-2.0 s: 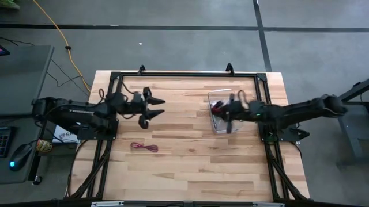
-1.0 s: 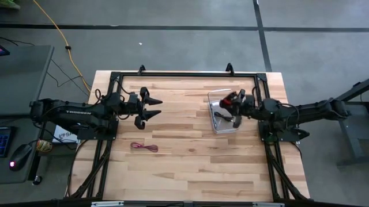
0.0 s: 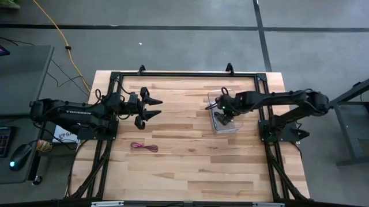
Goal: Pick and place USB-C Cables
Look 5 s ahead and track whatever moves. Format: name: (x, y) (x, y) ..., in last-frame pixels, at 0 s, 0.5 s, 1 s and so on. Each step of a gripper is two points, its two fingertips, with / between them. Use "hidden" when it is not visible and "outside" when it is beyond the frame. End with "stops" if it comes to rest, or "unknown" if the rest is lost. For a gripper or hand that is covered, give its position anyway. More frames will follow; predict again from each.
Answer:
robot's right gripper: (227, 112)/(227, 112) (225, 115)/(225, 114) (224, 115)/(224, 115) (224, 114)/(224, 113) (224, 115)/(224, 114) (222, 116)/(226, 113) (221, 116)/(226, 113) (221, 114)/(225, 110) (223, 96)/(226, 91) (220, 108)/(220, 101) (221, 127)/(218, 118)

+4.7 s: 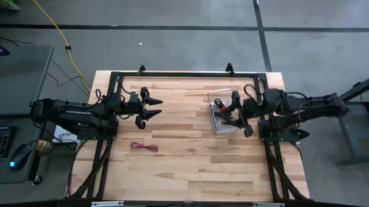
robot's left gripper: (163, 103)/(162, 110) (163, 103)/(162, 111) (163, 103)/(162, 111) (163, 103)/(162, 110) (163, 103)/(162, 111) (163, 103)/(162, 111) (163, 103)/(162, 110) (164, 126)/(161, 134) (151, 142)/(148, 150) (146, 143)/(145, 151) (145, 143)/(144, 150)
robot's right gripper: (222, 122)/(219, 113) (222, 126)/(220, 117) (232, 111)/(232, 103) stops

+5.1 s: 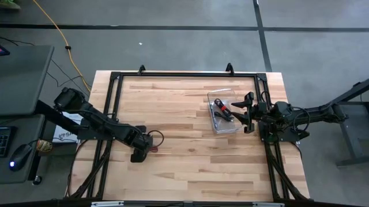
pink coiled cable: (144, 147) (145, 146) (145, 145) (165, 138) (177, 113) (162, 108) (173, 112) (185, 116) (190, 118) stops
robot's left gripper: (145, 143)/(144, 150) (145, 144)/(145, 146) (145, 145)/(145, 145) (166, 140)/(166, 140) (179, 115)/(179, 115) (164, 108)/(164, 108) (166, 110)/(166, 110) (184, 117)/(184, 117) (191, 121)/(191, 121) stops
robot's right gripper: (231, 112)/(231, 104) (231, 112)/(231, 104) (231, 112)/(231, 104) (231, 112)/(231, 104) (231, 112)/(231, 104) (231, 112)/(231, 104) (229, 113)/(229, 106) (219, 113)/(220, 106) (207, 117)/(207, 110) (190, 124)/(190, 113) (184, 125)/(184, 113)

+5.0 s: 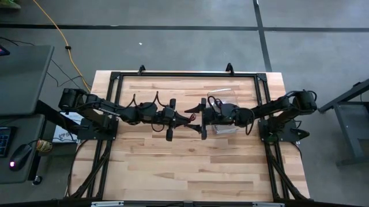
pink coiled cable: (191, 118) (190, 118) (190, 120) (191, 119) (191, 119) (200, 117) (211, 115) (221, 114) (222, 113) stops
robot's left gripper: (191, 121)/(191, 121) (191, 121)/(191, 121) (190, 122)/(190, 122) (191, 122)/(191, 122) (190, 119)/(190, 124) (181, 113)/(181, 120) (165, 105)/(165, 113) stops
robot's right gripper: (184, 125)/(184, 113) (184, 120)/(184, 116) (185, 120)/(185, 115) (185, 118)/(185, 118) (185, 118)/(185, 118) (198, 113)/(198, 113) (220, 109)/(220, 109) (220, 107)/(220, 107) (221, 104)/(221, 104) stops

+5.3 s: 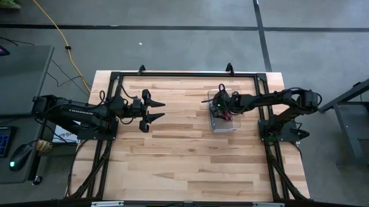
robot's left gripper: (165, 106)/(165, 113) (165, 106)/(165, 114) (165, 106)/(165, 114) (166, 107)/(166, 115) (166, 107)/(165, 115) (166, 107)/(165, 115) (156, 105)/(156, 108) (142, 103)/(142, 103) (147, 111)/(147, 111) (147, 114)/(147, 114) (146, 115)/(146, 115)
robot's right gripper: (219, 103)/(219, 102) (217, 103)/(221, 101) (215, 106)/(221, 102) (212, 105)/(217, 98) (206, 116)/(207, 106) stops

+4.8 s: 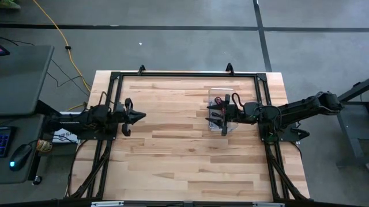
robot's right gripper: (206, 118)/(207, 108) (206, 119)/(207, 109) (222, 109)/(222, 106) (233, 113)/(233, 113) (232, 119)/(232, 119) (232, 123)/(232, 123) stops

